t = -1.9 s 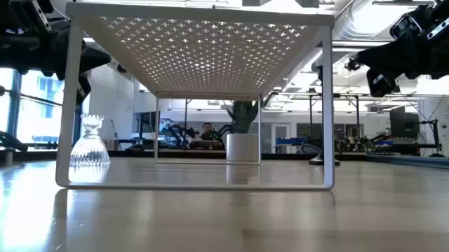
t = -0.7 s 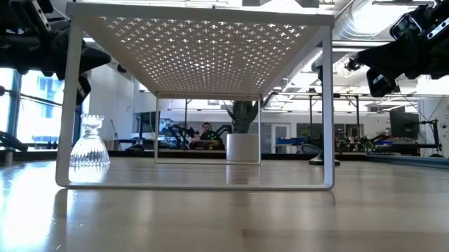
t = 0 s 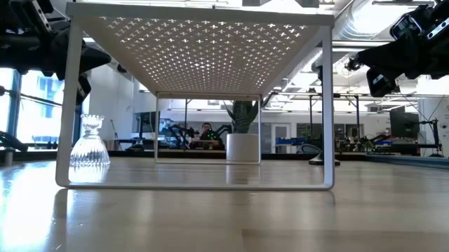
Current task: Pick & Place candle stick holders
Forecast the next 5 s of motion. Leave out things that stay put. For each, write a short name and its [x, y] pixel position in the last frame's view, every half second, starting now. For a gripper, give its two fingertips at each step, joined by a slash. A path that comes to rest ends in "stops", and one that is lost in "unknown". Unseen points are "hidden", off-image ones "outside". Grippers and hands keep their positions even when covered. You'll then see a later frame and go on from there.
robot's left gripper: [114, 32]/[114, 32] [114, 32]/[114, 32] [116, 34]/[116, 34] [116, 33]/[116, 33] [117, 35]/[117, 35] [118, 29]/[117, 24] outside outside outside [98, 24]/[90, 14] [93, 56]/[89, 51]

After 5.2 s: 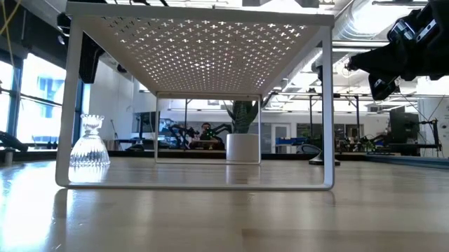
ribbed clear glass candlestick holder: [90, 141] [90, 141] [90, 141] [90, 141] [102, 141] [112, 141] [112, 141] [113, 141] [113, 141] [113, 141] [109, 141]
robot's left gripper: [95, 61]/[92, 57] [88, 64]/[90, 61] [89, 72]/[97, 68] [96, 74]/[106, 70] [86, 95]/[96, 91] [98, 98]/[109, 94] [98, 98]/[109, 92] [104, 94]/[116, 89] [108, 95]/[119, 90] stops

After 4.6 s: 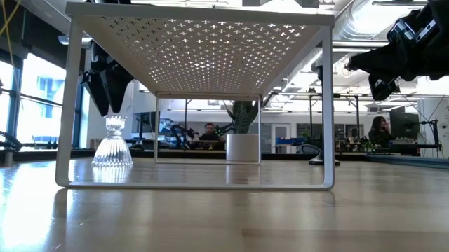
ribbed clear glass candlestick holder: [113, 141] [108, 141] [104, 141] [99, 141] [84, 130] hidden hidden hidden hidden hidden hidden
robot's left gripper: [106, 94]/[118, 89] [106, 94]/[118, 90] [97, 107]/[109, 102] [97, 105]/[100, 103] [87, 87]/[88, 86] [121, 12]/[121, 11] outside [178, 13]/[179, 11] [182, 24]/[183, 23] stops

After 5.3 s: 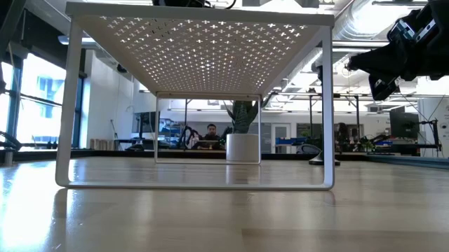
robot's left gripper: [182, 20]/[183, 19] [166, 22]/[167, 21] [166, 26]/[166, 25] [173, 30]/[173, 28] [175, 29]/[176, 27] [176, 30]/[177, 28] [173, 39]/[174, 37] [173, 46]/[177, 38] [178, 45]/[182, 35] stops
robot's right gripper: [351, 62]/[351, 62] [351, 64]/[351, 64] [346, 72]/[346, 72] stops

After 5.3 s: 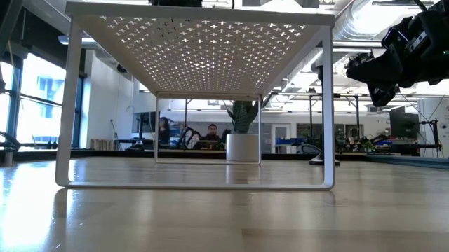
robot's left gripper: [176, 38]/[180, 27] [185, 9]/outside outside outside outside outside outside outside outside outside outside

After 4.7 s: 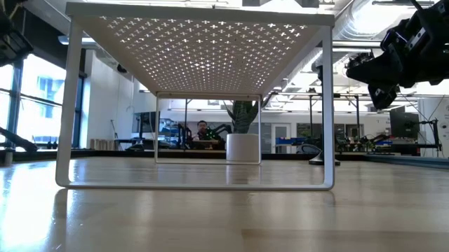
robot's right gripper: [348, 73]/[348, 73] [348, 73]/[348, 73] [349, 72]/[349, 72] [349, 72]/[349, 72] [349, 72]/[349, 72] [349, 71]/[349, 71] [365, 17]/[365, 17] outside [359, 5]/[352, 21] outside/[344, 3] outside

